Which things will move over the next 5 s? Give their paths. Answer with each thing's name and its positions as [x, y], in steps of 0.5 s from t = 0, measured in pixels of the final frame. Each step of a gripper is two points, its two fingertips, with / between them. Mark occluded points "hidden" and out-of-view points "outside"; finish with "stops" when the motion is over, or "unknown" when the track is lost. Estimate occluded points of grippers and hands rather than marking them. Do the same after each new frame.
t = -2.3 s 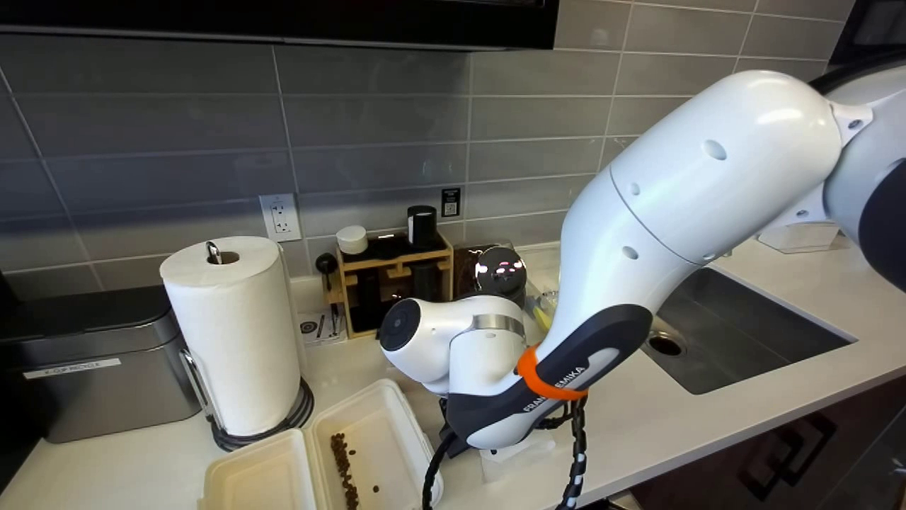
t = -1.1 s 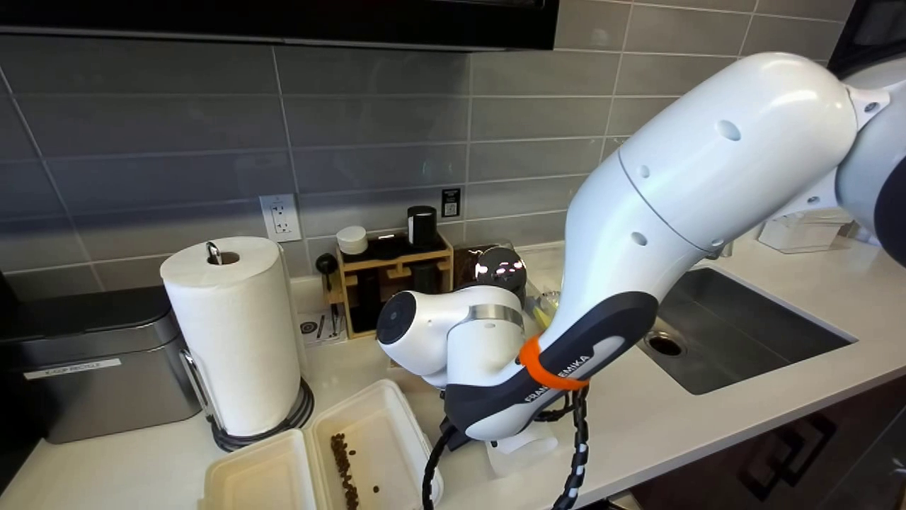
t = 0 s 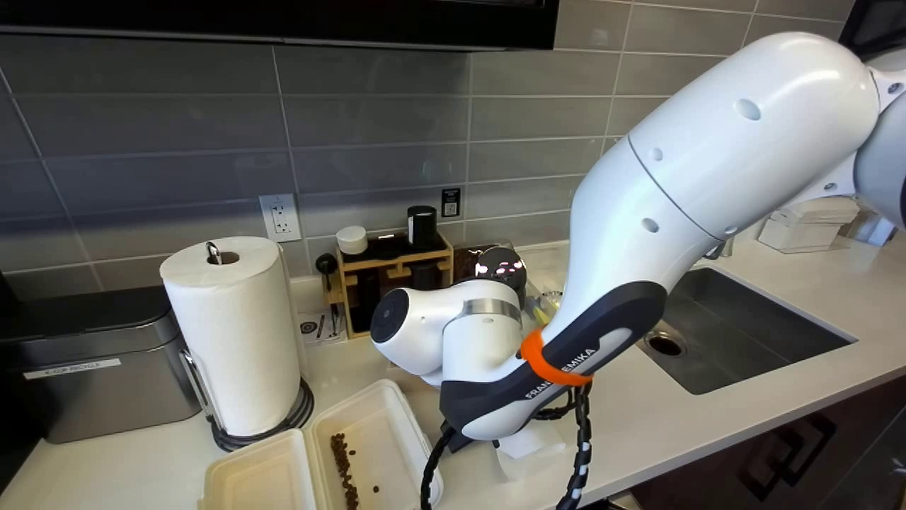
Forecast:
white paper towel sheet: [514, 411] [517, 409] [520, 408] [521, 406] [521, 401] [519, 397] [511, 400] [503, 403] [494, 404] [484, 405] [473, 406]
gripper: [520, 389]/[494, 406] [521, 387]/[503, 400] [524, 384]/[505, 399] [516, 391]/[516, 391] [515, 384]/[515, 384] [523, 369]/[522, 369] [515, 376]/[515, 376] [497, 384]/[497, 384] [492, 385]/[491, 386] [481, 386]/[480, 387] [472, 383]/[472, 383]

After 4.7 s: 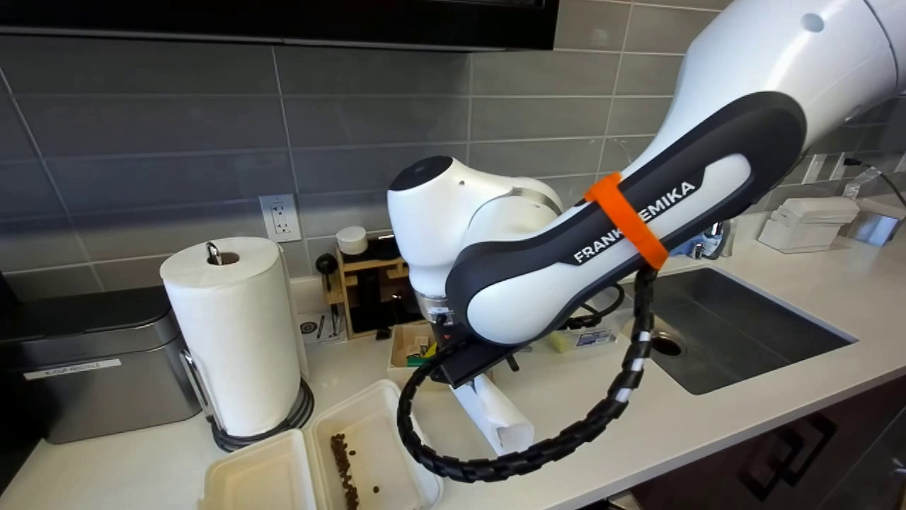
white paper towel sheet: [481, 405] [469, 406] [457, 406] [439, 405] [413, 404] [384, 401] [354, 392] [336, 383] [331, 370] [339, 372] [346, 373]
gripper: [478, 385]/[477, 385] [469, 385]/[468, 385] [452, 388]/[451, 389] [430, 390]/[429, 390] [404, 385]/[404, 386] [378, 389]/[378, 389] [345, 377]/[345, 377] [328, 372]/[327, 373] [331, 361]/[330, 361] [337, 362]/[337, 363] [345, 372]/[344, 373]

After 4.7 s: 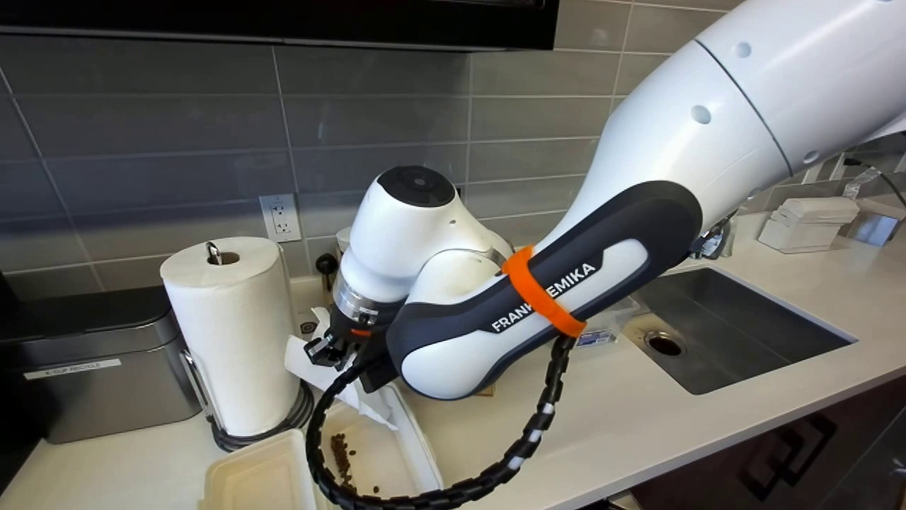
white paper towel sheet: [341, 373] [348, 373] [355, 373] [356, 365] [353, 351] [352, 347] [349, 346] [349, 346] [351, 351] [358, 339] [389, 304]
gripper: [339, 364]/[339, 364] [348, 372]/[347, 372] [356, 367]/[356, 367] [354, 357]/[353, 357] [349, 344]/[348, 344] [349, 335]/[348, 335] [346, 336]/[345, 337] [345, 331]/[344, 332] [348, 343]/[347, 343] [350, 330]/[349, 331] [389, 296]/[388, 296]

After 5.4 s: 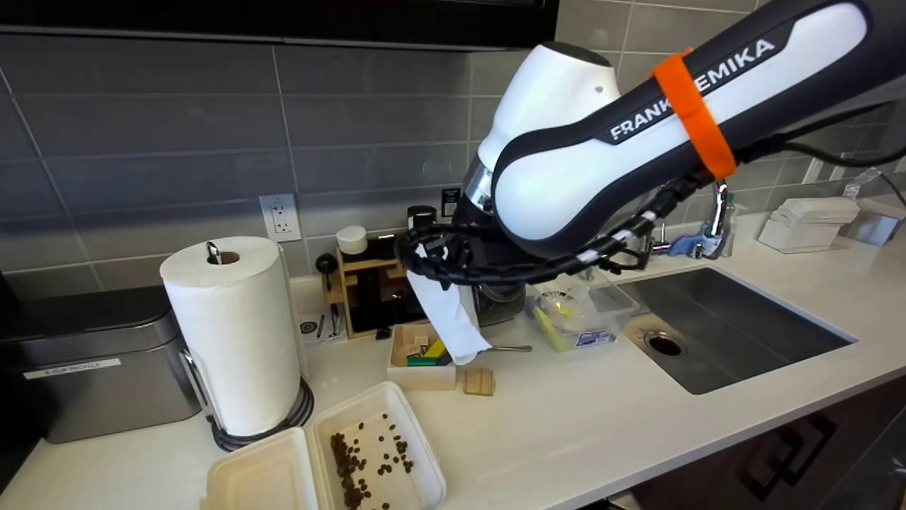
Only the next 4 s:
white paper towel sheet: [444, 300] [507, 358] [531, 374] [550, 376] [569, 378] [576, 391] [581, 403] [571, 402] [566, 407]
gripper: [446, 287]/[445, 287] [513, 340]/[512, 340] [528, 351]/[527, 351] [548, 336]/[547, 336] [566, 355]/[565, 355] [570, 377]/[570, 377] [577, 386]/[569, 388] [576, 360]/[545, 364] [589, 313]/[543, 316]

